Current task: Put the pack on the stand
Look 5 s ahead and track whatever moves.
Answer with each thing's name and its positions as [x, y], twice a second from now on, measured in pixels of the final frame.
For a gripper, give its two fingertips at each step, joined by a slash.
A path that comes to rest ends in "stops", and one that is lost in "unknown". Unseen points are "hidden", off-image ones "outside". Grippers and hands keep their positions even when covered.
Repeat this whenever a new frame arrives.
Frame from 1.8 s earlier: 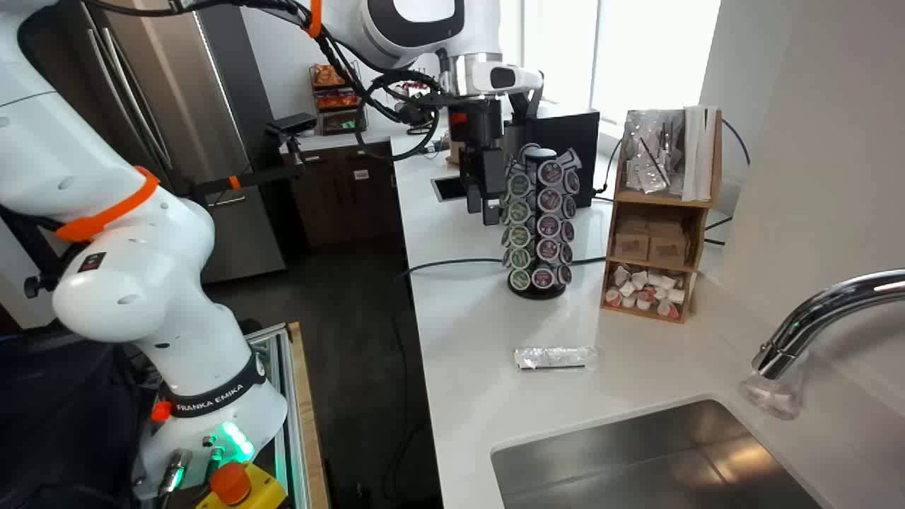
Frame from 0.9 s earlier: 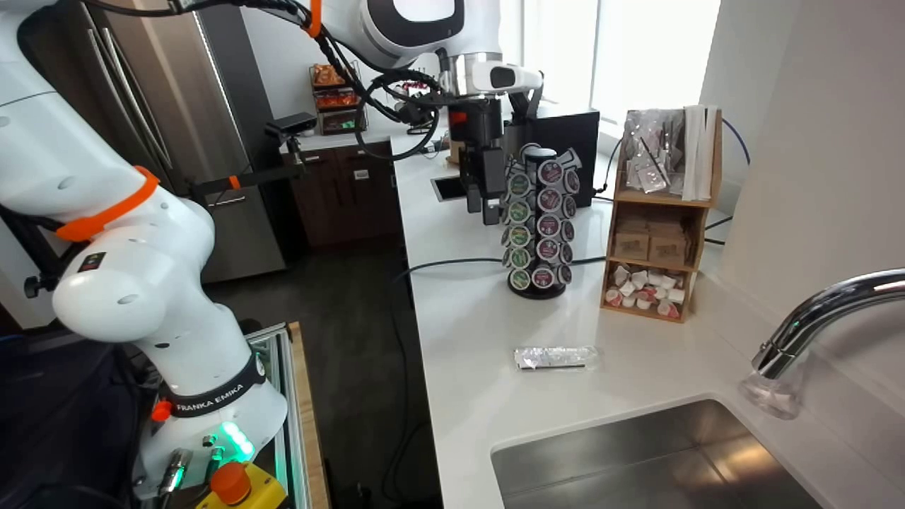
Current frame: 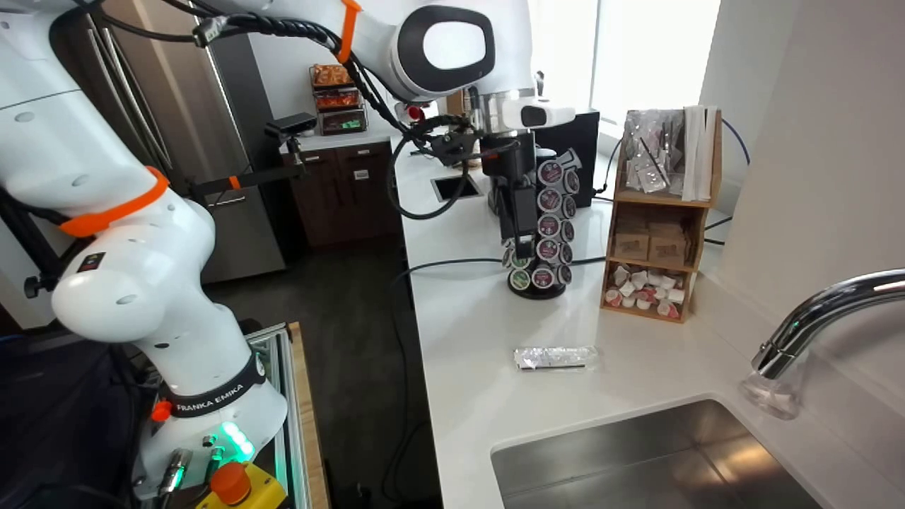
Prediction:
gripper: [526, 257]/[510, 240] [543, 303]/[526, 279] [543, 332]/[530, 306] [545, 333]/[532, 307] [579, 329]/[563, 301] [601, 340]/[582, 311] [606, 342]/[586, 313] [605, 346]/[586, 317] [600, 358]/[584, 329] [605, 368]/[589, 340] [605, 368]/[591, 342]

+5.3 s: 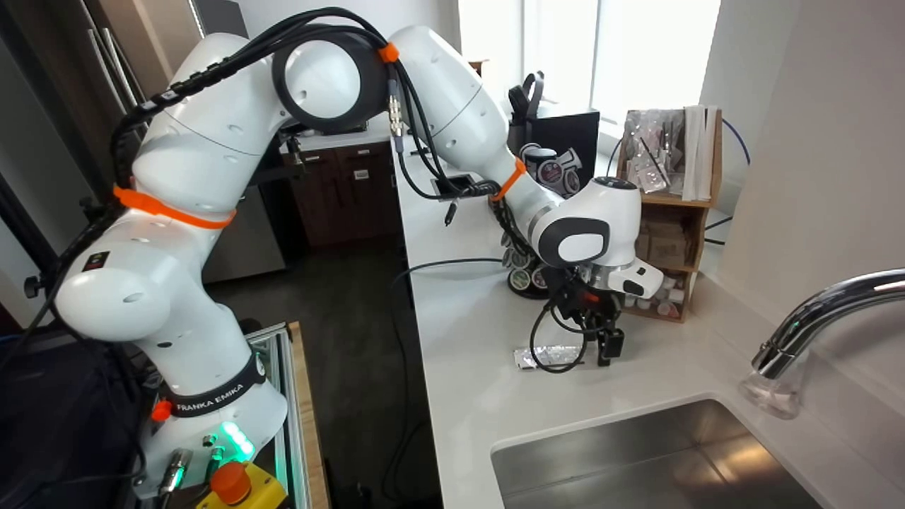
silver foil pack: [557, 356] [557, 352] [569, 342] [595, 308] [609, 245] [624, 181] [618, 142] [625, 115] [634, 98] [648, 112] [658, 122]
gripper: [604, 365]/[591, 342] [602, 355]/[595, 344] [601, 345]/[601, 344] [641, 287]/[641, 287] [660, 209]/[659, 209] [650, 142]/[650, 142] [634, 112]/[634, 112] [647, 70]/[646, 70] [639, 51]/[639, 51] [661, 66]/[661, 66] [674, 75]/[673, 75]

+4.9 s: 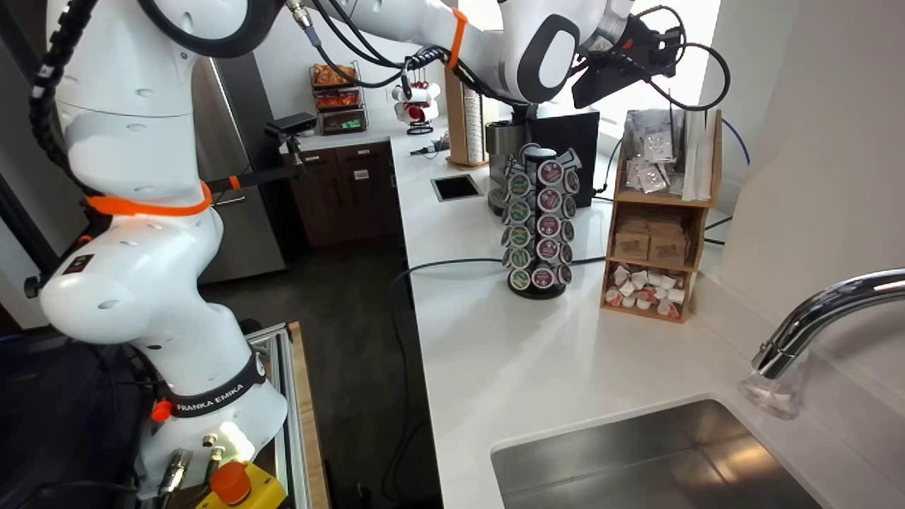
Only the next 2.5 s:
silver foil pack: [658, 120] [661, 132] [654, 145] [651, 152] stops
gripper: [672, 73]/[671, 73] [681, 86]/[680, 87] [669, 103]/[669, 103] [683, 101]/[665, 106] [695, 32]/[650, 55] [676, 37]/[624, 62]

